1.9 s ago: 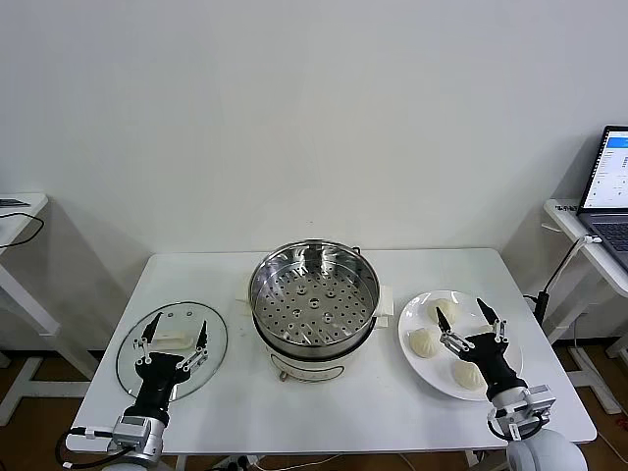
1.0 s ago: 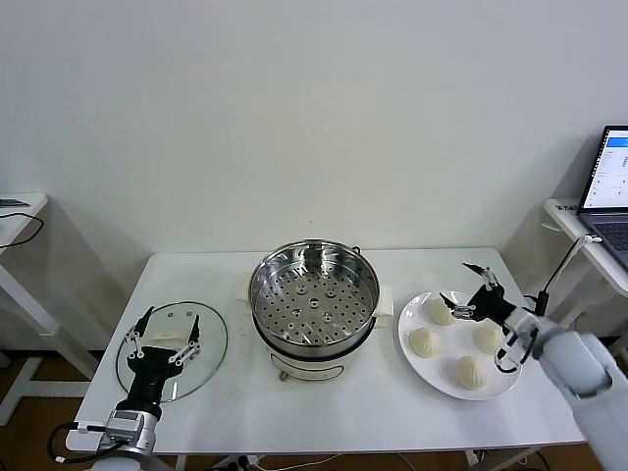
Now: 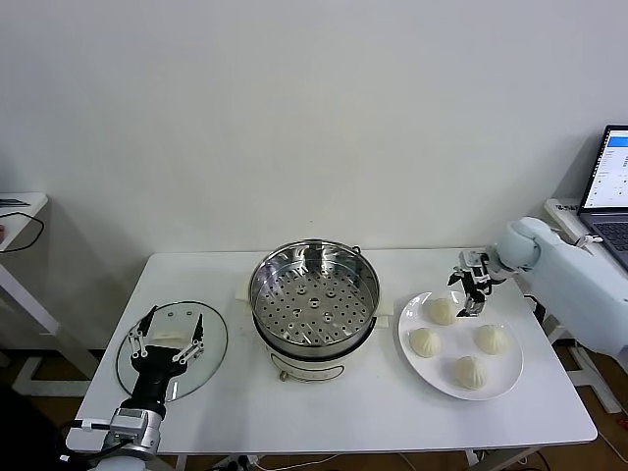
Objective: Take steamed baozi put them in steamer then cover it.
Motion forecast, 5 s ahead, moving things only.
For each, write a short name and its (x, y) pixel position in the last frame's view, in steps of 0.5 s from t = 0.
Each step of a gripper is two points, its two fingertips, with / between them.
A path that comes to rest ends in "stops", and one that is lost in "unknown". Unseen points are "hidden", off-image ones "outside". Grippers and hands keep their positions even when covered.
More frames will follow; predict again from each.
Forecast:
white baozi: (443, 311) (442, 311) (440, 311) (440, 307) (442, 279) (406, 238) (349, 242) (328, 259) (314, 270) stops
robot's left gripper: (153, 308)/(200, 316) (152, 308)/(200, 315) (151, 308)/(199, 315) (151, 308)/(199, 315) (151, 308)/(199, 316) (148, 310)/(195, 319) (140, 311)/(187, 321) stops
robot's right gripper: (454, 287)/(462, 318) (449, 295)/(458, 325) (447, 299)/(456, 326) (448, 301)/(456, 323) (446, 261)/(460, 284) (390, 227)/(417, 244) (331, 240)/(360, 246) (311, 260)/(338, 262) (307, 267)/(335, 270) (308, 255)/(344, 262) (385, 244)/(415, 270)

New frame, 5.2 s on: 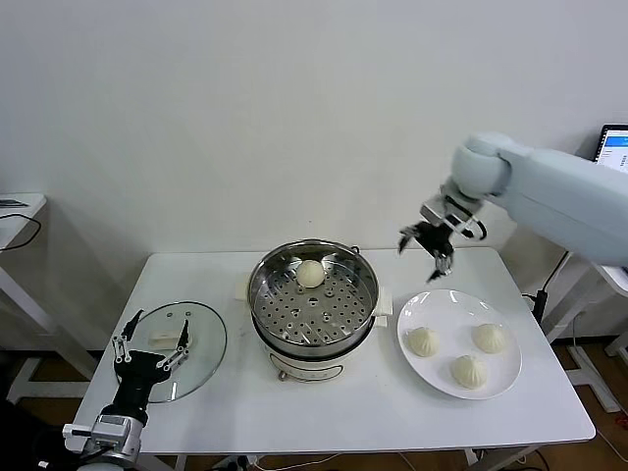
white baozi: (424, 342) (424, 342) (424, 342) (424, 342) (424, 341) (428, 333) (426, 305) (380, 283) (320, 282) (286, 288) (279, 296)
robot's left gripper: (138, 312)/(186, 322) (141, 313)/(188, 323) (141, 313)/(189, 323) (143, 314)/(190, 323) (143, 314)/(190, 323) (144, 313)/(191, 322) (144, 310)/(192, 320) (140, 306)/(188, 317) (129, 307)/(178, 317) (123, 308)/(172, 318) (124, 310)/(173, 319)
robot's right gripper: (414, 260)/(439, 290) (431, 299)/(445, 332) (432, 318)/(442, 350) (429, 328)/(438, 361) (428, 331)/(435, 357) (434, 322)/(442, 348) (434, 287)/(443, 316) (380, 270)/(388, 300) (318, 270)/(326, 298) (289, 276)/(296, 303) (285, 276)/(292, 309)

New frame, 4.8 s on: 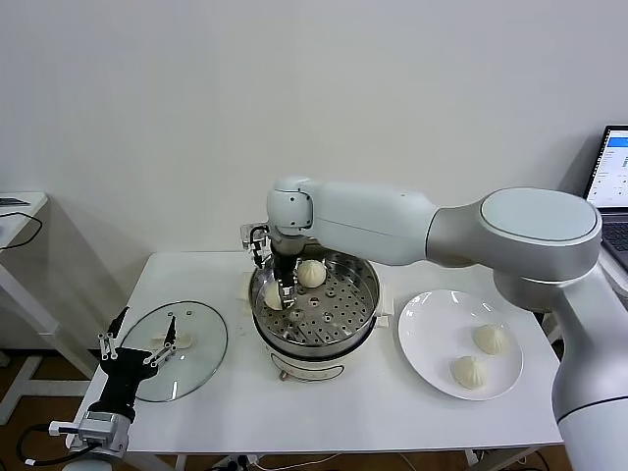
white baozi: (470, 372) (470, 372) (470, 372) (470, 372) (470, 372) (470, 372) (467, 352) (463, 333) (427, 254) (361, 247) (341, 275)
robot's right gripper: (284, 279)/(291, 308) (312, 262)/(321, 295) (424, 271)/(439, 306) (466, 319)/(483, 355) (470, 347)/(487, 382) (468, 355)/(485, 390) (468, 358)/(482, 386) (462, 317)/(475, 345) (420, 242)/(441, 269) (350, 242)/(382, 255) (317, 288)/(351, 291)

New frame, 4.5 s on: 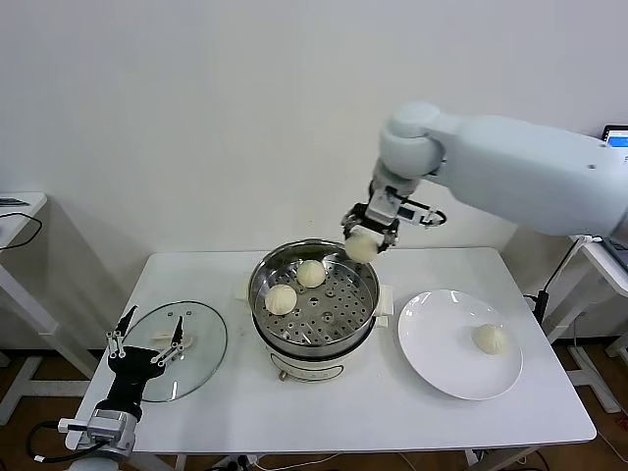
white baozi: (361, 247) (341, 275) (322, 303) (306, 325) stops
white baozi: (491, 339) (491, 339) (491, 339) (491, 339) (491, 339) (491, 339) (491, 339) (491, 339) (490, 336) (488, 325) (475, 307)
robot's right gripper: (350, 242)/(382, 255) (317, 288)/(351, 291) (302, 316)/(335, 316) (294, 323)/(330, 323) (324, 282)/(363, 293) (429, 274)/(457, 303) (481, 305)/(500, 337) (493, 320)/(508, 353) (493, 325)/(506, 357) (493, 327)/(504, 352) (482, 294)/(491, 320)

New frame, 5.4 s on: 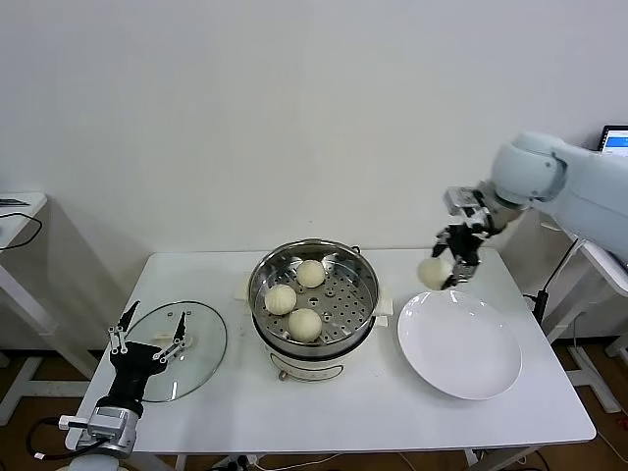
white baozi: (434, 273) (373, 277) (350, 286) (341, 293) stops
robot's left gripper: (135, 304)/(183, 315) (129, 300)/(177, 311) (125, 302)/(174, 313) (125, 305)/(173, 315) (125, 306)/(174, 316) (127, 304)/(176, 314) (133, 298)/(181, 309) (138, 301)/(185, 312) (143, 314)/(181, 333) (163, 333)/(176, 354) (163, 333)/(171, 354)
robot's right gripper: (439, 261)/(449, 290) (381, 263)/(391, 292) (351, 273)/(361, 299) (346, 281)/(354, 306) (346, 270)/(355, 302) (361, 232)/(364, 266) (401, 166)/(377, 194) (468, 198)/(430, 207) (511, 258)/(471, 252) (523, 279)/(483, 269) (527, 286)/(487, 274)

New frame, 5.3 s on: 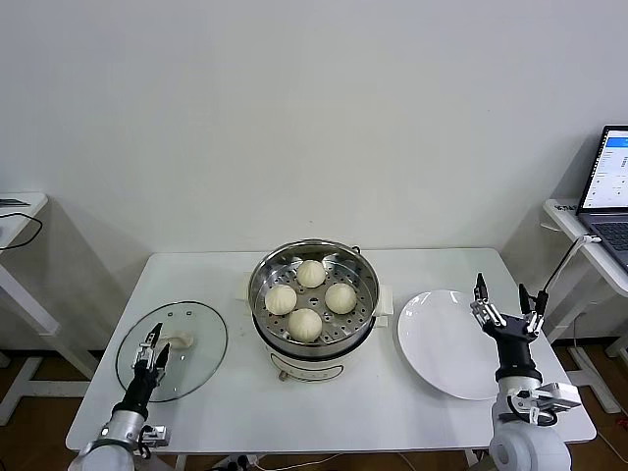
glass lid with white handle: (172, 351) (172, 351) (163, 344) (148, 333) (143, 318) (185, 293) (254, 283) (299, 279) (317, 284) (316, 287) (315, 289)
robot's left gripper: (162, 326)/(170, 347) (164, 312)/(172, 333) (172, 313)/(177, 325) (169, 315)/(171, 318) (137, 285)/(139, 288) (176, 252)/(178, 256) (253, 245)/(255, 249) (301, 239)/(302, 244) (318, 244)/(319, 249) (322, 250)/(322, 255) (321, 252)/(321, 256)

